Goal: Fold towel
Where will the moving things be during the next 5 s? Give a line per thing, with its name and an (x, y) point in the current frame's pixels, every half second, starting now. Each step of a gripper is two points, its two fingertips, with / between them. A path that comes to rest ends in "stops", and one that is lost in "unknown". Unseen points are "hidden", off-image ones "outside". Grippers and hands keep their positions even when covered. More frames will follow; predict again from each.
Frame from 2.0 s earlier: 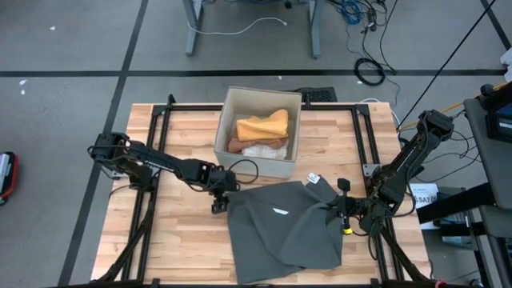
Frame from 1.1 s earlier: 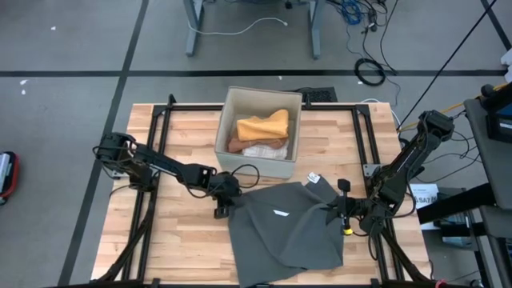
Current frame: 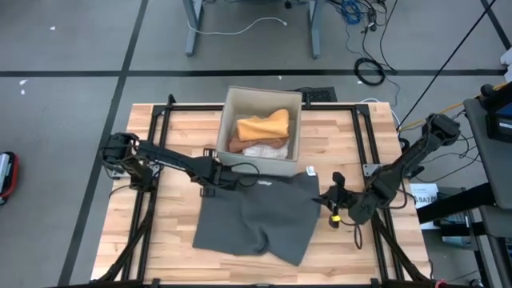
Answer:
dark gray towel: (259, 217) (256, 213) (256, 210) (257, 210) (257, 210) (256, 212) (254, 216) (257, 216) (269, 203) (281, 172) (283, 170)
gray fabric bin: (259, 132) (261, 131) (262, 130) (263, 130) (263, 130) (263, 130) (263, 130) (265, 130) (271, 129) stops
robot's left gripper: (210, 170)/(210, 170) (212, 163)/(212, 163) (215, 162)/(215, 162) (215, 163)/(215, 163) (216, 165)/(216, 165) (216, 168)/(216, 168) (216, 169)/(216, 169) (217, 167)/(217, 167) (232, 152)/(232, 152) (226, 124)/(226, 124) (225, 131)/(225, 131)
robot's right gripper: (313, 200)/(313, 200) (306, 195)/(306, 195) (315, 176)/(315, 176) (312, 177)/(312, 176) (308, 178)/(314, 171) (306, 183)/(308, 180) (309, 192)/(309, 192) (313, 194)/(313, 194) (325, 200)/(325, 200) (348, 197)/(348, 197) (350, 191)/(350, 191)

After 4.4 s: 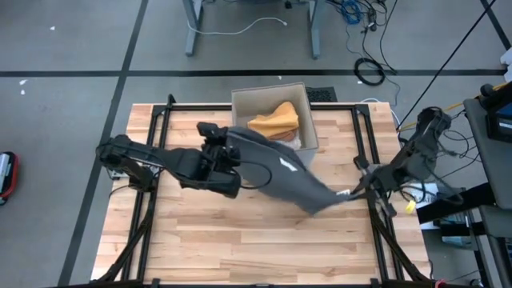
dark gray towel: (280, 172) (283, 170) (285, 168) (288, 166) (286, 194) (282, 212) (281, 217) (281, 218) stops
robot's left gripper: (227, 127)/(227, 127) (228, 139)/(228, 139) (228, 146)/(228, 146) (226, 136)/(226, 136) (222, 189)/(222, 189) (224, 218)/(224, 219) (228, 231)/(226, 235) (224, 239)/(222, 244) (224, 240)/(222, 245) (223, 250)/(221, 255) (223, 255)/(220, 259)
robot's right gripper: (346, 203)/(346, 203) (356, 204)/(356, 204) (357, 204)/(357, 204) (356, 171)/(356, 171) (349, 210)/(349, 210) (340, 239)/(339, 237) (343, 249)/(337, 243) (330, 239)/(327, 232) (322, 233)/(320, 225) (313, 222)/(312, 214) (313, 219)/(313, 211)

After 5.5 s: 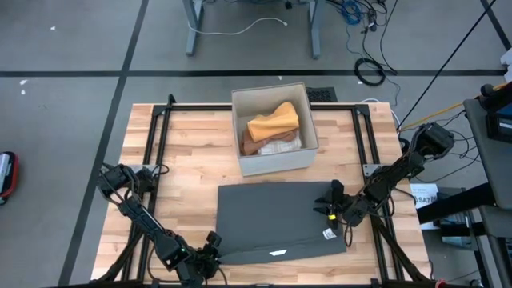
robot's left gripper: (222, 259)/(219, 264) (224, 267)/(218, 280) (225, 276)/outside (240, 272)/(234, 286) (266, 216)/(265, 229) (278, 215)/(276, 227) (277, 214)/(275, 226) (276, 205)/(275, 217) (274, 195)/(275, 206) stops
robot's right gripper: (314, 209)/(315, 202) (314, 207)/(315, 200) (314, 207)/(315, 200) (313, 206)/(315, 200) (313, 208)/(314, 201) (304, 221)/(303, 213) (290, 235)/(290, 226) (289, 265)/(287, 257) (292, 259)/(290, 253) (301, 251)/(300, 245) (318, 285)/(315, 279)

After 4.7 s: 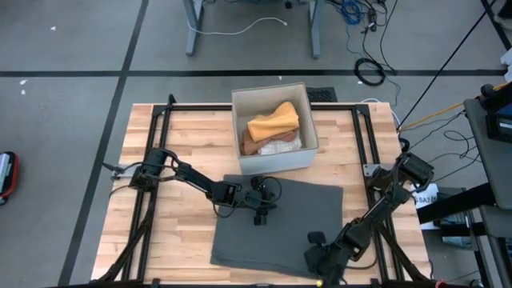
robot's left gripper: (273, 195)/(274, 206) (273, 195)/(274, 206) (273, 195)/(274, 206) (268, 195)/(268, 206) (271, 195)/(271, 207) (274, 209)/(273, 221) (279, 224)/(277, 237) (284, 225)/(282, 238) (285, 224)/(283, 236) (279, 225)/(276, 236) (288, 238)/(283, 251)
robot's right gripper: (309, 270)/(308, 264) (318, 278)/(316, 272) (326, 267)/(325, 261) (330, 274)/(329, 267) (333, 280)/(330, 263) (338, 281)/(335, 266) (335, 280)/(333, 265) (334, 270)/(334, 270) (333, 272)/(333, 272) (325, 280)/(325, 277) (333, 265)/(332, 253)

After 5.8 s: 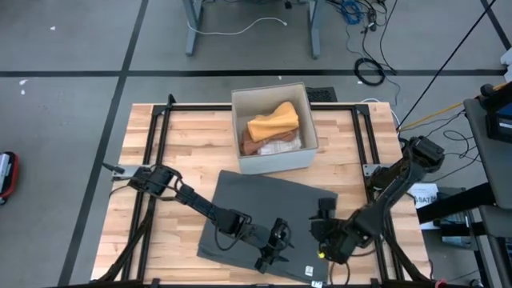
robot's left gripper: (294, 250)/(288, 262) (294, 250)/(288, 262) (292, 249)/(287, 261) (290, 248)/(285, 260) (292, 253)/(286, 265) (292, 244)/(288, 256) (288, 239)/(284, 251) (286, 234)/(283, 246) (287, 235)/(283, 247) (294, 254)/(288, 266) (297, 267)/(290, 280)
robot's right gripper: (311, 230)/(311, 220) (298, 220)/(295, 210) (305, 200)/(302, 190) (329, 200)/(328, 191) (330, 198)/(332, 189) (330, 198)/(332, 190) (330, 204)/(330, 204) (312, 212)/(312, 212) (299, 192)/(299, 192) stops

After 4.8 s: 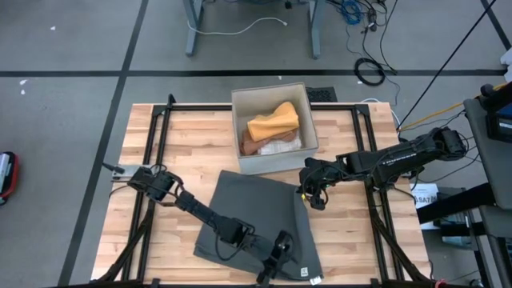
dark gray towel: (259, 228) (259, 228) (259, 228) (258, 227) (254, 224) (250, 221) stops
robot's left gripper: (297, 266)/(291, 279) (303, 269)/(297, 282) (311, 270)/(306, 284) (307, 266)/(304, 280) (297, 248)/(296, 261) (286, 244)/(284, 256) (285, 248)/(283, 261) (295, 267)/(291, 281) (298, 273)/(294, 286) (298, 275)/outside (298, 266)/(295, 279)
robot's right gripper: (297, 191)/(297, 191) (297, 191)/(297, 191) (296, 191)/(296, 191) (293, 190)/(293, 190) (296, 191)/(296, 190) (299, 197)/(299, 197) stops

